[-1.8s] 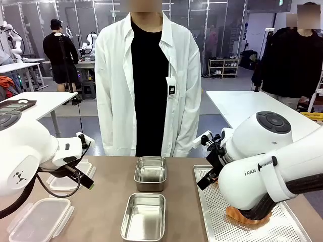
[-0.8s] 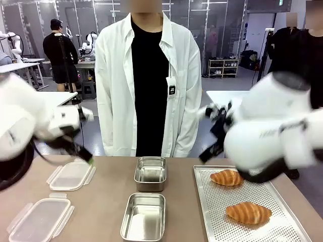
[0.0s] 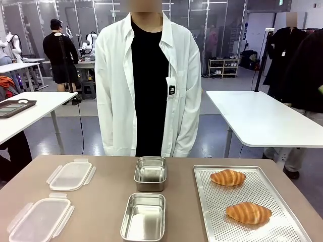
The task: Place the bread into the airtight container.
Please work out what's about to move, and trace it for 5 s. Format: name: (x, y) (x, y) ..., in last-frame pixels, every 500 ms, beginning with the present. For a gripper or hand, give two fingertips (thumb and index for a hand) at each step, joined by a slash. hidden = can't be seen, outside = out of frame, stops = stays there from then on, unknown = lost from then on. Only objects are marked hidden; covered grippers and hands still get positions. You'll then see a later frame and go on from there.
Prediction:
robot's right gripper: outside/(322, 91) outside outside (314, 94)/(322, 118) (270, 132)/(280, 155) (260, 170)/(268, 192) (254, 185)/(262, 206) (250, 195)/(256, 216) (247, 202)/(253, 222) (248, 206)/(252, 224) (248, 211)/(250, 219)

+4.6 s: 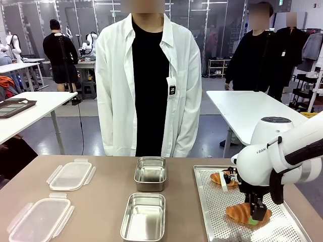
large croissant: (248, 213) (248, 214) (235, 194) (208, 187) (169, 198) (153, 205) (154, 205) (152, 208) (146, 216) (144, 218) (143, 221)
robot's right gripper: (248, 208)/(252, 223) (248, 208)/(251, 220) (243, 189)/(247, 202) (213, 175)/(215, 190) (166, 192)/(162, 208) (156, 196)/(151, 212) (156, 196)/(150, 211) (159, 202)/(143, 211) (152, 211)/(133, 212) (154, 215)/(135, 216) (156, 210)/(130, 212)

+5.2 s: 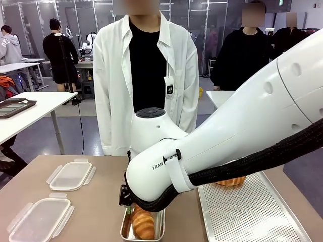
large clear plastic lid: (40, 220) (40, 220) (40, 220) (40, 220) (40, 220) (40, 220) (40, 220) (62, 219) (99, 218) (136, 216) (143, 216)
hand on the left: outside outside outside outside outside (116, 159)/(115, 162) (85, 198)/(76, 201) (84, 212)/(72, 216) (104, 209)/(92, 216) (123, 206)/(112, 216) (134, 214)/(128, 228)
hand on the right: outside outside outside outside outside (176, 157)/(178, 162) (166, 155)/(166, 162) (161, 165)/(163, 175) (161, 184)/(166, 196) (161, 202)/(169, 218) (154, 201)/(159, 217)
robot's right gripper: (157, 209)/(130, 211) (157, 209)/(130, 211) (157, 209)/(130, 211) (159, 206)/(132, 209) (176, 168)/(144, 172) (224, 115)/(189, 118) (265, 111)/(240, 115) (245, 149)/(226, 151) (248, 151)/(230, 152) outside/(318, 137) outside

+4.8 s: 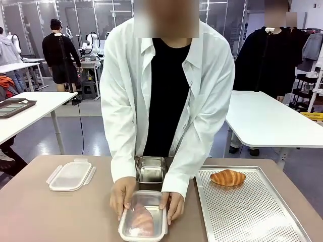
hand on the left: (127, 207)/(120, 219) (144, 225)/(140, 241) (146, 204)/(141, 221) (126, 171)/(123, 180) (119, 152)/(117, 156) (132, 153)/(130, 156) (141, 155)/(139, 158) (132, 157)/(130, 160) (125, 158)/(123, 161) stops
hand on the right: (161, 208)/(169, 224) (144, 191)/(144, 207) (145, 192)/(144, 206) outside outside (198, 159)/(202, 163) outside outside outside outside outside
robot's right gripper: outside outside outside outside outside/(320, 151) (270, 148)/(265, 163) (258, 155)/(258, 173) (255, 154)/(256, 172) (238, 160)/(241, 177) (232, 160)/(234, 176) (231, 162)/(233, 176)

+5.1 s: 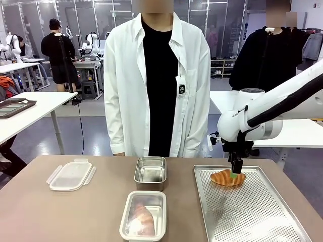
small croissant: (228, 177) (228, 177) (228, 177) (227, 173) (213, 169) (189, 165) (166, 161) (160, 161) (158, 161) stops
robot's right gripper: (231, 163)/(233, 177) (230, 168)/(232, 182) (229, 174)/(231, 184) (229, 176)/(230, 182) (226, 162)/(227, 167) (199, 155)/(199, 160) (167, 160)/(165, 165) (163, 161)/(160, 166) (162, 161)/(160, 166) (156, 158)/(148, 161) (156, 163)/(147, 164)

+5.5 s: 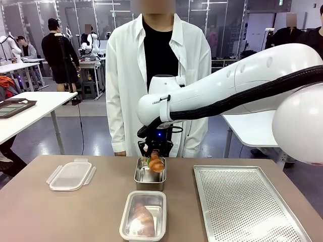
small croissant: (156, 163) (153, 165) (155, 173) (150, 174) stops
small clear plastic lid: (71, 176) (71, 176) (71, 176) (71, 176) (71, 176) (71, 176) (71, 176) (74, 174) (86, 167) (116, 163) (150, 164)
hand on the left: (126, 156)/(124, 160) (126, 156)/(124, 160) (126, 156)/(124, 160) (126, 156)/(124, 160) (126, 156)/(124, 160) (126, 156)/(124, 160) (125, 154)/(123, 158) (118, 146)/(116, 151) (107, 145)/(101, 150) (115, 150)/(107, 157) (136, 160)/(128, 168)
hand on the right: outside outside outside outside outside outside outside (175, 155)/(177, 160) (160, 142)/(161, 150) (157, 145)/(160, 153) (165, 160)/(173, 165)
robot's right gripper: (158, 164)/(149, 164) (161, 165)/(143, 164) (161, 164)/(141, 164) (161, 164)/(141, 164) (161, 164)/(141, 164) (161, 164)/(141, 164) (183, 144)/(161, 144) (248, 112)/(227, 111) outside/(311, 73) outside outside

